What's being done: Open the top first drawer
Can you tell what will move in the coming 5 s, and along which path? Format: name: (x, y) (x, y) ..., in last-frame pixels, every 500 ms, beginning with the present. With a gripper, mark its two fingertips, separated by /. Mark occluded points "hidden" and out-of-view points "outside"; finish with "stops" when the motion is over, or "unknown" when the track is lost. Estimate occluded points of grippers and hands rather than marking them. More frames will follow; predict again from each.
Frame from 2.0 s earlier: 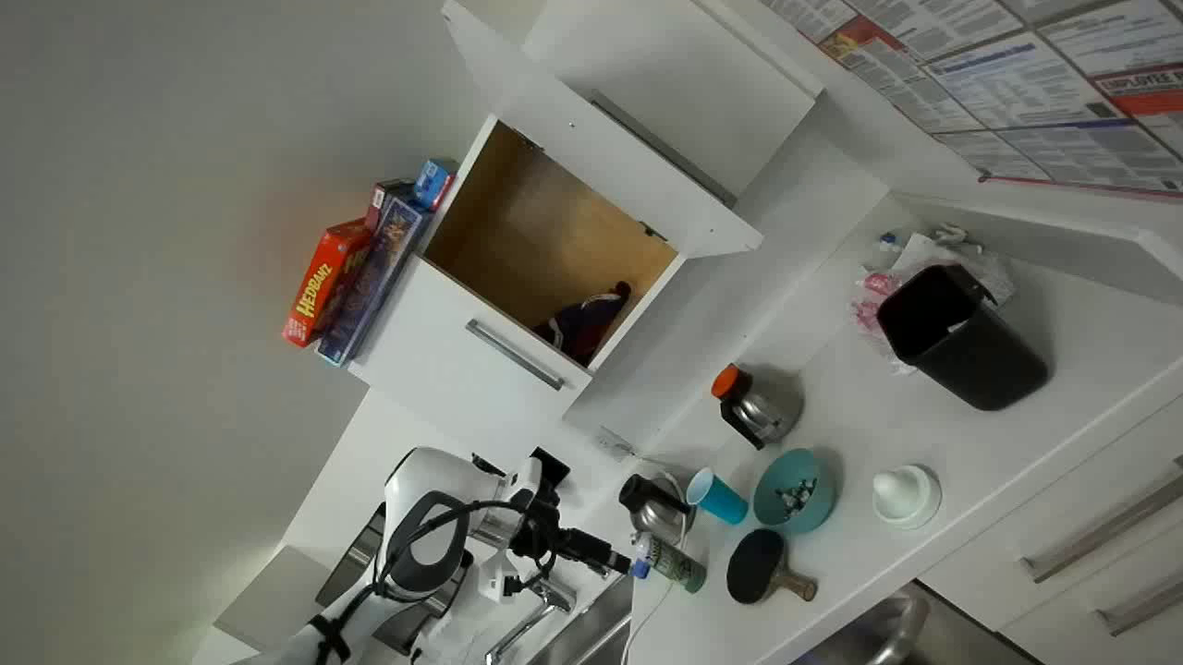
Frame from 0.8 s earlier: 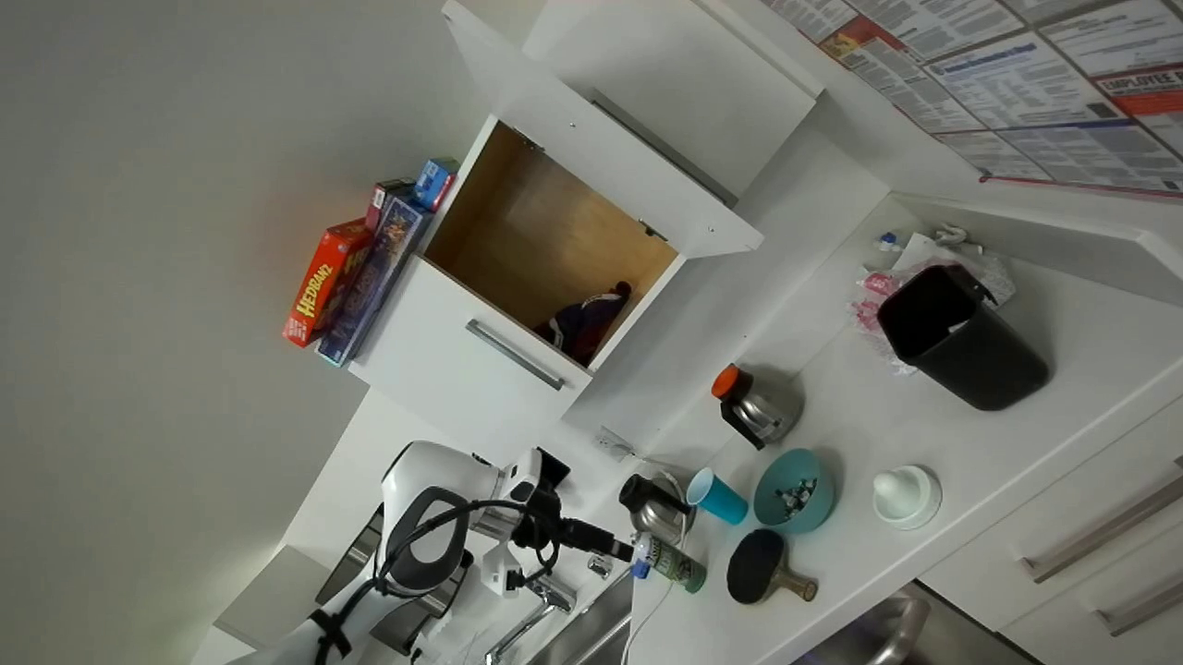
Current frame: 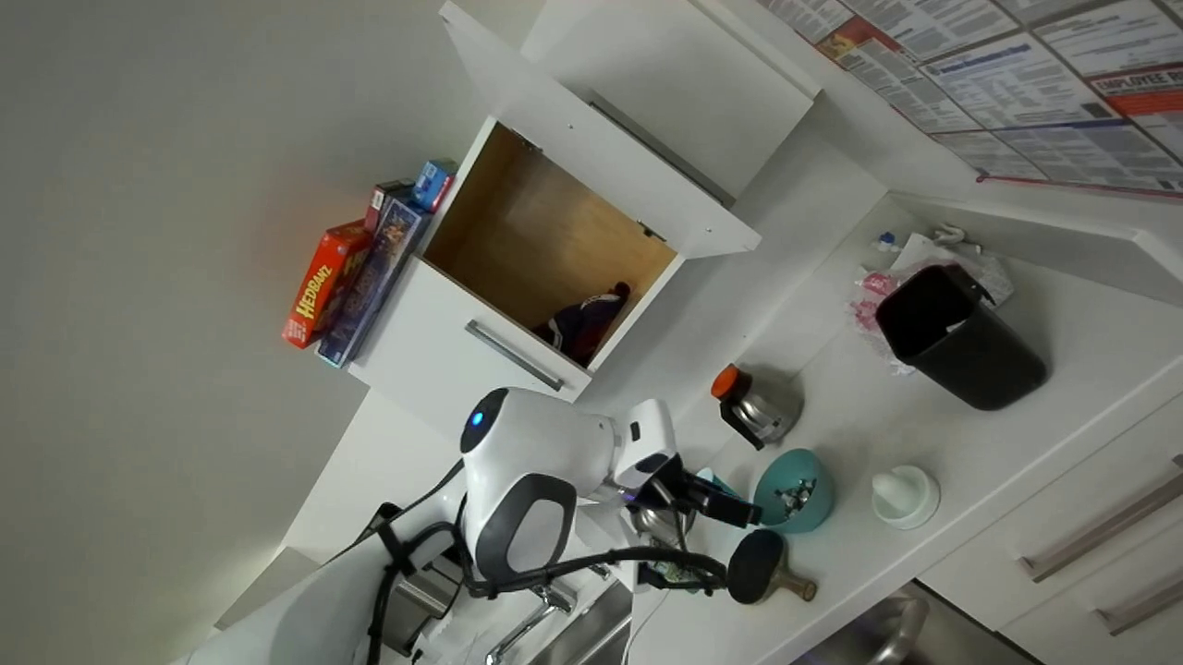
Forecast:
gripper: (758, 513)/(709, 489) (802, 517)/(747, 490) (847, 511)/(784, 467) (955, 532)/(883, 473) (1057, 590)/(976, 521) (1057, 590)/(977, 520) (1128, 627)/(1044, 546) outside/(1140, 555) outside/(1139, 552) outside/(1112, 566) (1165, 607)/(1099, 552)

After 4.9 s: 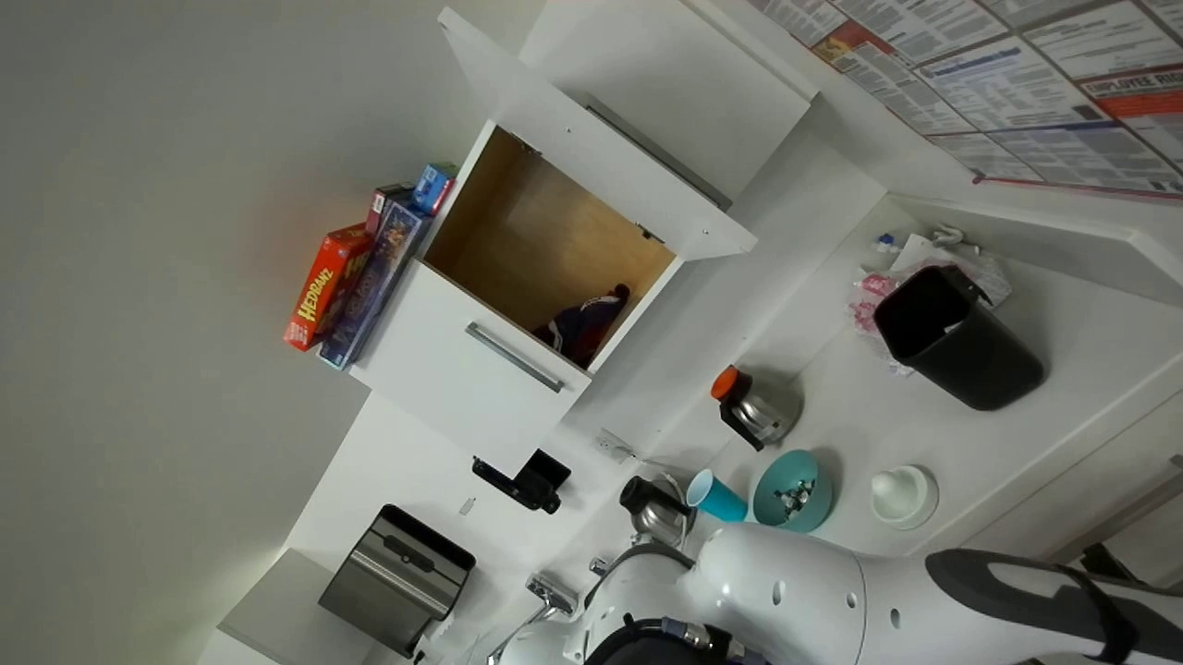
white drawer with metal handle: (1091, 523) (1091, 523) (1091, 523) (1091, 523) (1091, 523) (1092, 535) (1094, 558) stops
gripper: (1168, 615)/(1099, 558) (1150, 587)/(1088, 536) (1108, 563)/(1050, 518) (1096, 550)/(1065, 527) (1084, 539)/(1073, 530) (1121, 572)/(1110, 563) outside outside outside outside outside

